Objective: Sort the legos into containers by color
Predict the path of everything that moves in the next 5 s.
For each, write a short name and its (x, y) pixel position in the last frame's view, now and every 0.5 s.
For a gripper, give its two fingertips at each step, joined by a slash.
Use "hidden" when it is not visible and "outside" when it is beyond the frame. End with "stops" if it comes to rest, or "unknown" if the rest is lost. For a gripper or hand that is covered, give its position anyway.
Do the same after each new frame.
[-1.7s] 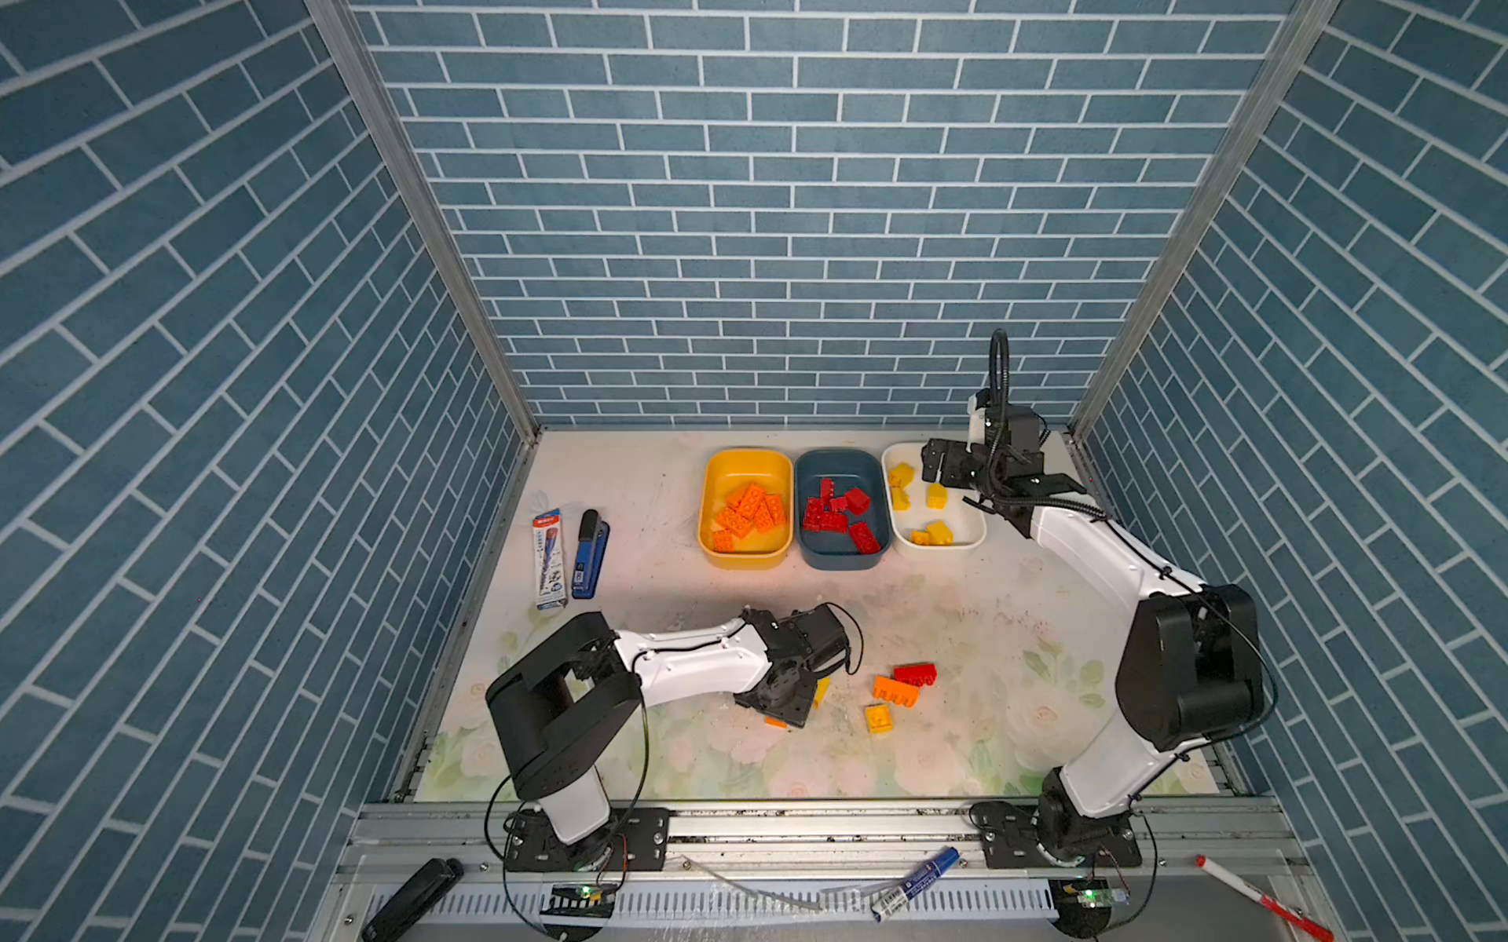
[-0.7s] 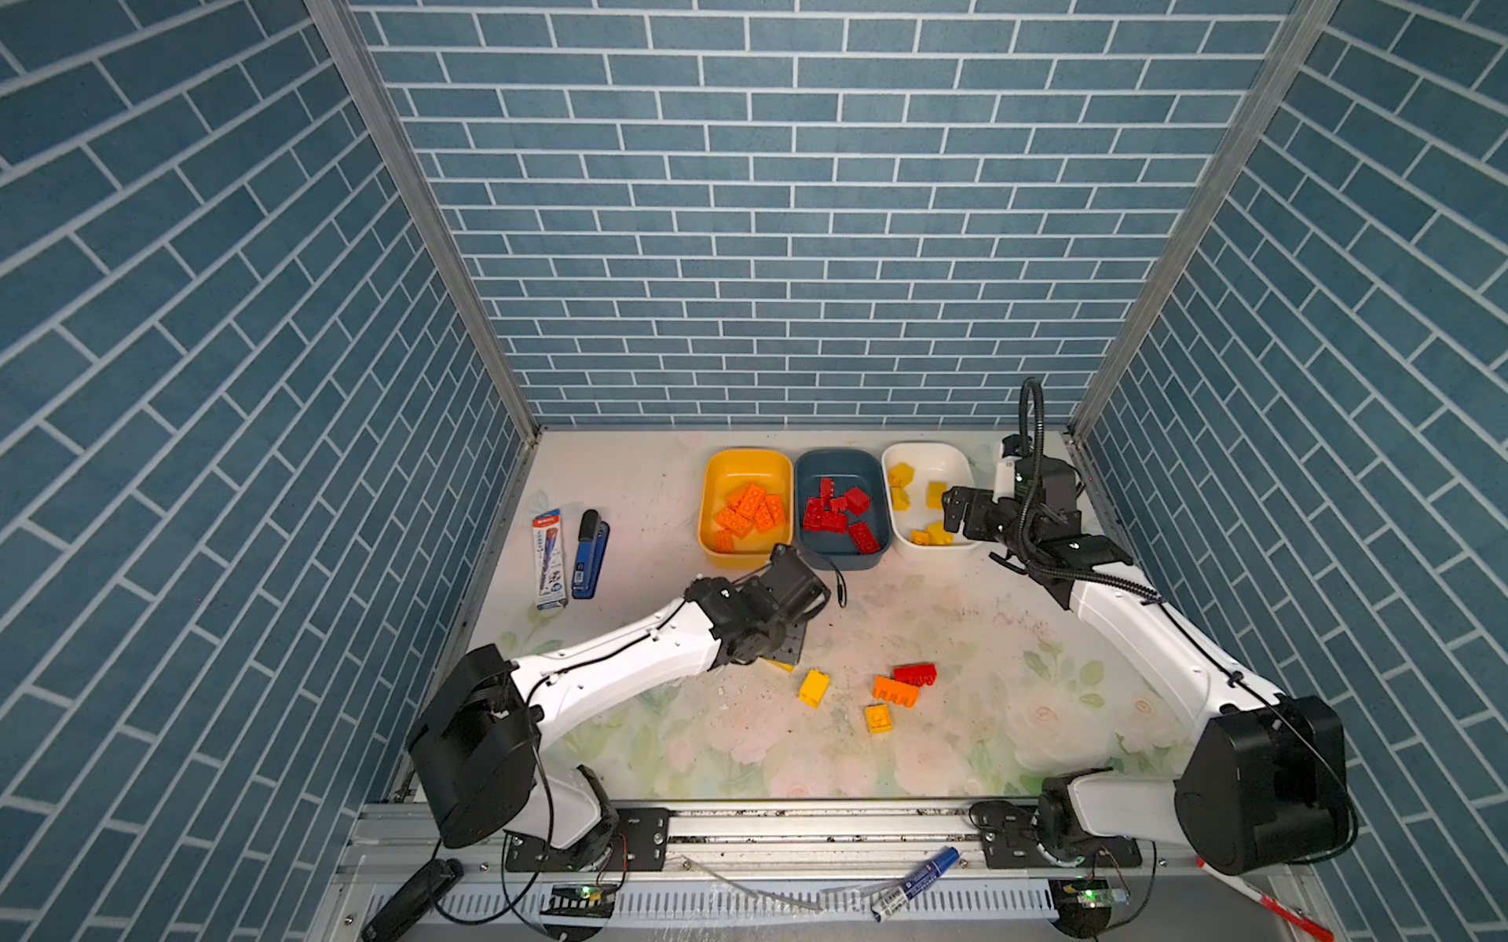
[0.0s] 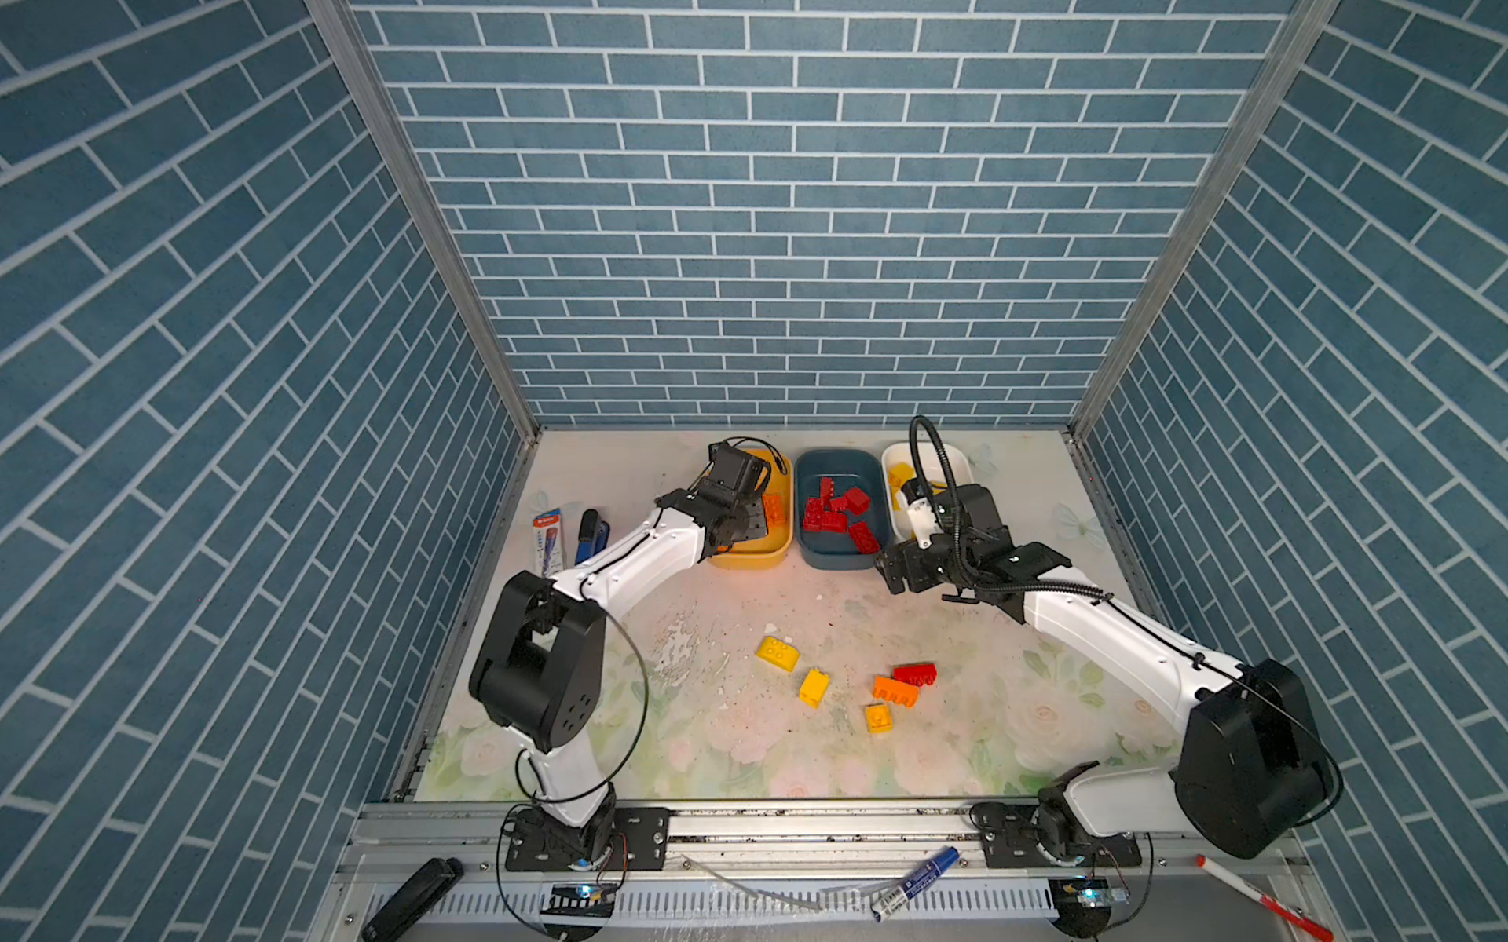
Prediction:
yellow lego brick: (815, 688) (815, 688) (815, 688) (815, 688) hidden hidden hidden hidden (818, 610) hidden hidden
robot's left gripper: (734, 520)/(753, 517) (749, 488)/(767, 482) (746, 484)/(790, 471) (723, 489)/(771, 473) (696, 509)/(745, 488) (687, 520)/(735, 498) (687, 521)/(735, 498) (688, 516)/(736, 492) (692, 520)/(739, 496) (709, 546)/(761, 527) (721, 608)/(777, 600)
robot's right gripper: (877, 562)/(926, 543) (855, 596)/(896, 563) (835, 630)/(865, 587) (811, 672)/(833, 624) (803, 710)/(819, 660) (806, 713)/(816, 678) (805, 705)/(814, 679) (799, 686)/(808, 660) (813, 601)/(831, 580) (920, 516)/(946, 515) (935, 498)/(968, 501)

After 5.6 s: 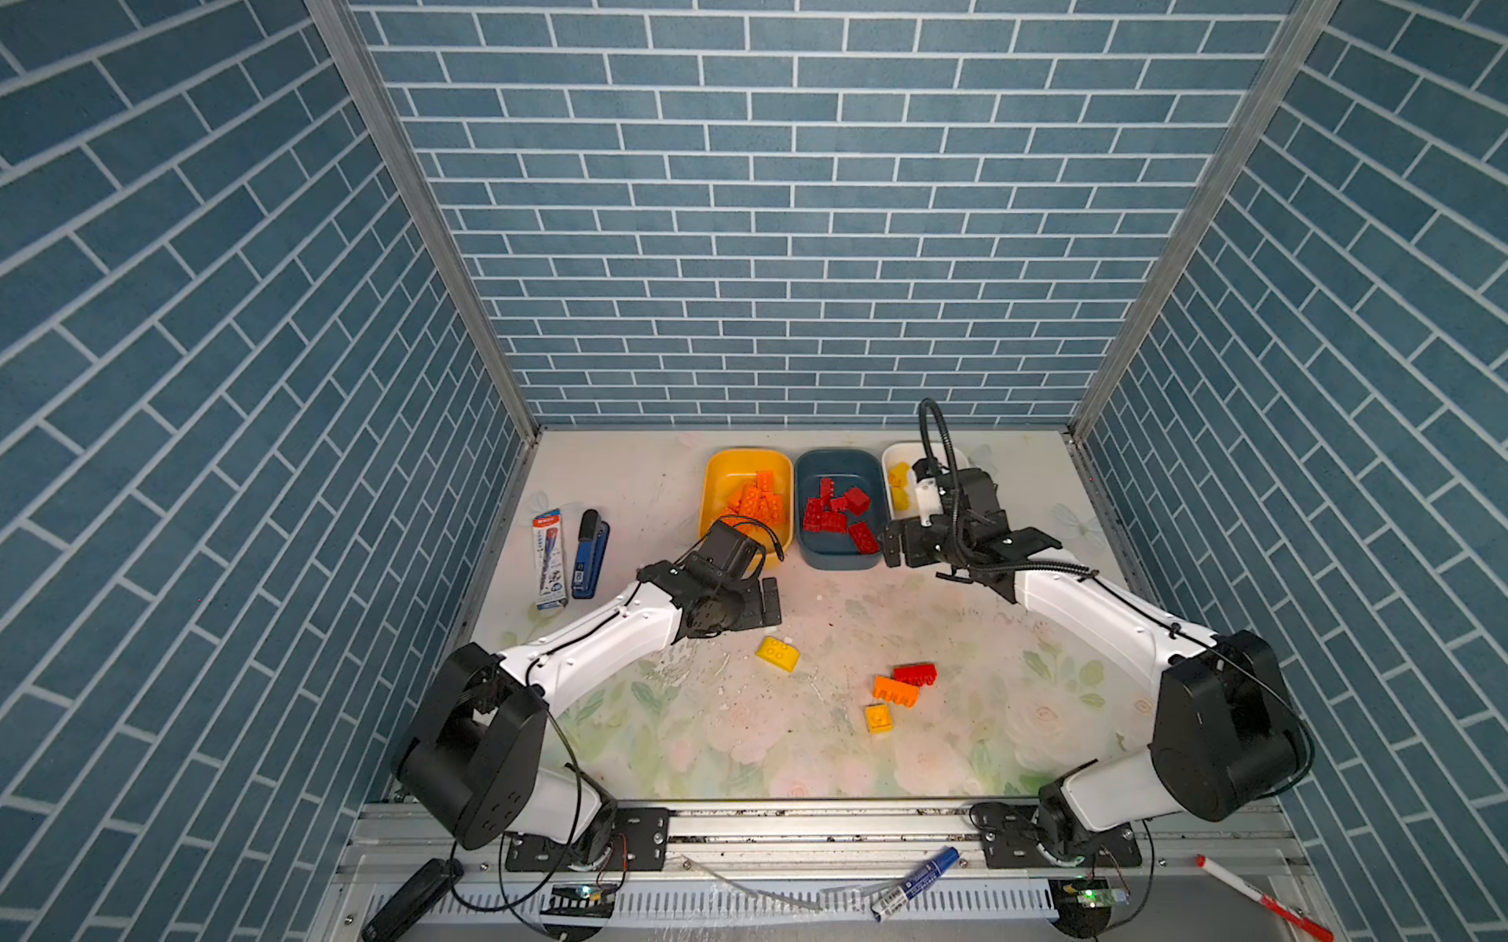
yellow lego brick: (778, 652) (778, 652) (778, 652) (779, 651) (802, 631) (855, 579) hidden (938, 511) stops
robot's left gripper: (720, 617)/(777, 608) (688, 624)/(742, 601) (678, 631)/(731, 604) (671, 636)/(725, 609) (674, 634)/(728, 607) (729, 602)/(787, 597) (816, 604)/(870, 630) (870, 629)/(914, 671) (899, 650)/(933, 695) (910, 655)/(933, 688) (915, 665)/(928, 682)
robot's right gripper: (878, 536)/(930, 526) (800, 633)/(835, 594) (773, 671)/(792, 627) (769, 666)/(784, 633) (785, 651)/(794, 633) (873, 559)/(888, 551) (948, 515)/(965, 516) (937, 484)/(968, 488) (964, 490)/(1021, 501) (977, 521)/(1034, 534) (979, 517)/(1036, 530)

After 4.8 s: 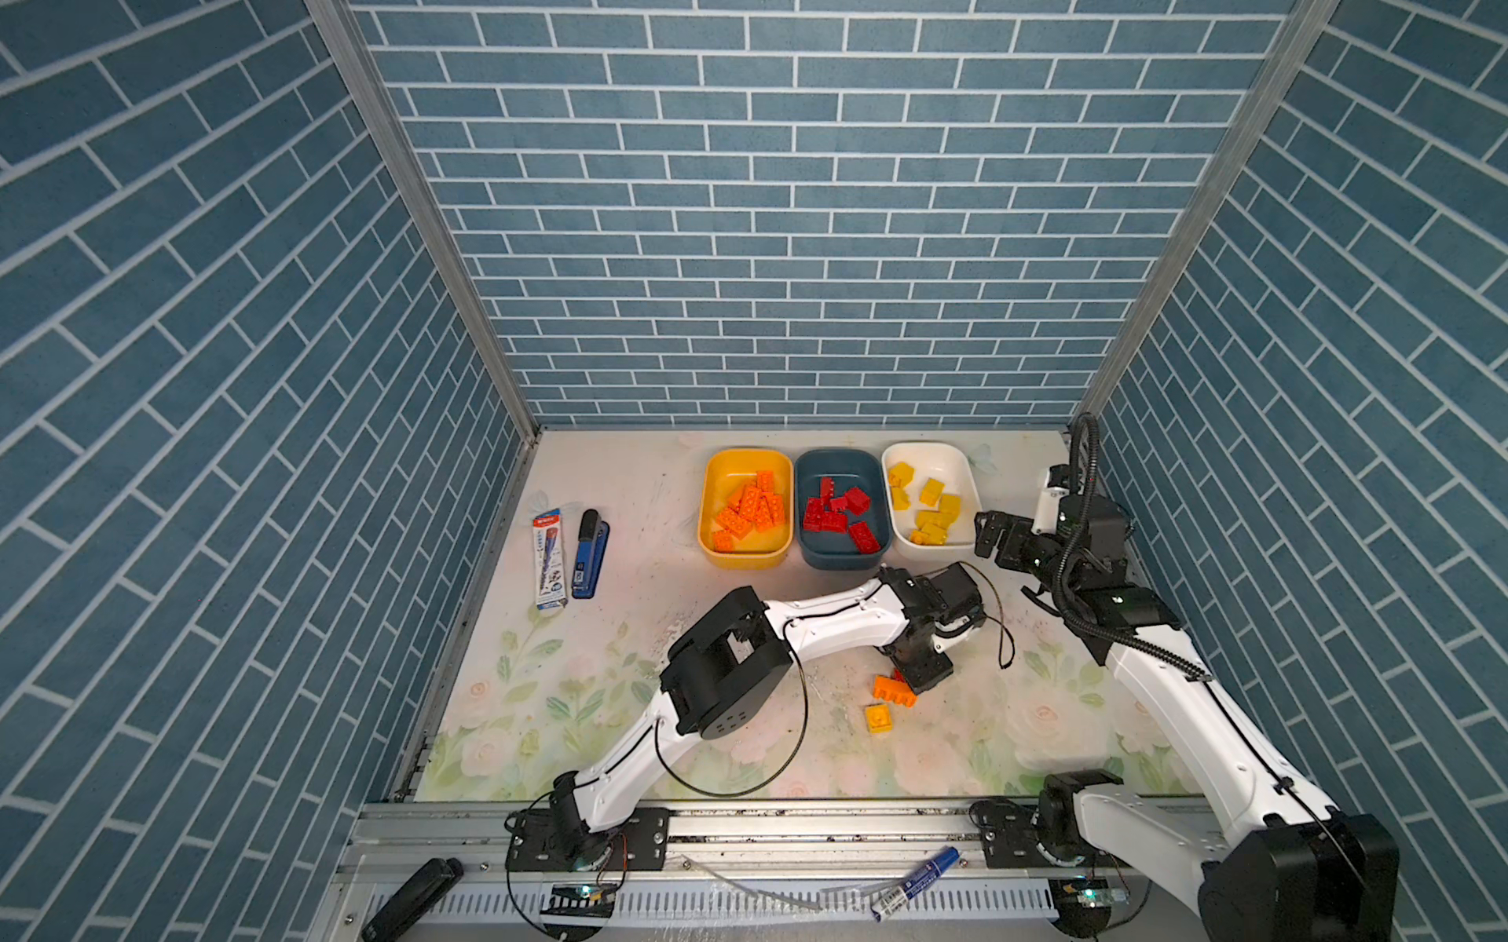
red lego brick: hidden (902, 671) (867, 591) hidden (853, 504) (855, 518) hidden (858, 518) (858, 518) (858, 518) hidden
robot's left gripper: (913, 663)/(931, 689) (910, 660)/(920, 671) (881, 575)/(893, 581) (846, 494)/(858, 496) (852, 480)/(867, 480) (835, 494)/(878, 493) (834, 533)/(885, 553) (906, 645)/(929, 701) (899, 664)/(913, 712) (895, 673)/(901, 695) (861, 608)/(870, 618)
robot's right gripper: (979, 517)/(1036, 529) (977, 517)/(1034, 529) (968, 521)/(1022, 532) (959, 526)/(1012, 535) (959, 539)/(1011, 550) (967, 546)/(1021, 561) (980, 579)/(1036, 599) (982, 590)/(1038, 613) (982, 590)/(1038, 613) (976, 593)/(1031, 615) (936, 602)/(991, 616)

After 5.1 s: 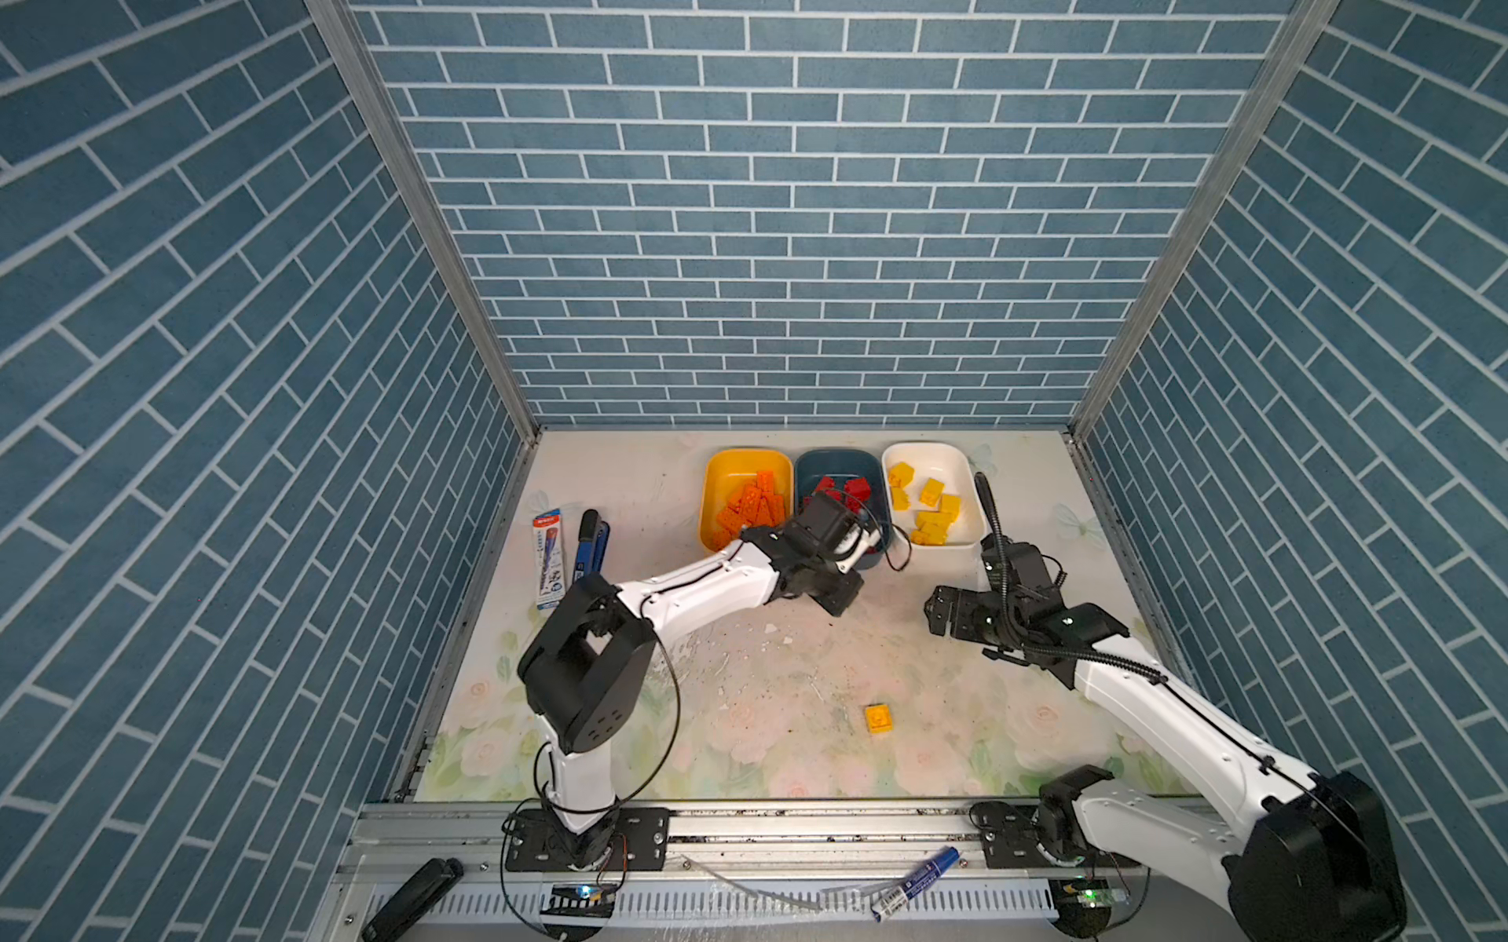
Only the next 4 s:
small square yellow lego brick: (877, 718) (877, 718) (877, 718) hidden hidden hidden hidden hidden (905, 511)
robot's left gripper: (846, 585)/(856, 593) (752, 512)/(765, 513) (734, 490)/(751, 486) (715, 492)/(762, 478) (694, 511)/(746, 495) (618, 532)/(673, 507) (550, 566)/(610, 543) (564, 564)/(622, 553) (575, 565)/(633, 559)
robot's right gripper: (927, 607)/(984, 618) (895, 610)/(948, 613) (867, 668)/(915, 659) (869, 730)/(898, 716) (875, 685)/(893, 678) (909, 539)/(927, 538) (944, 506)/(1001, 510) (1028, 577)/(1085, 595) (1001, 554)/(1056, 563)

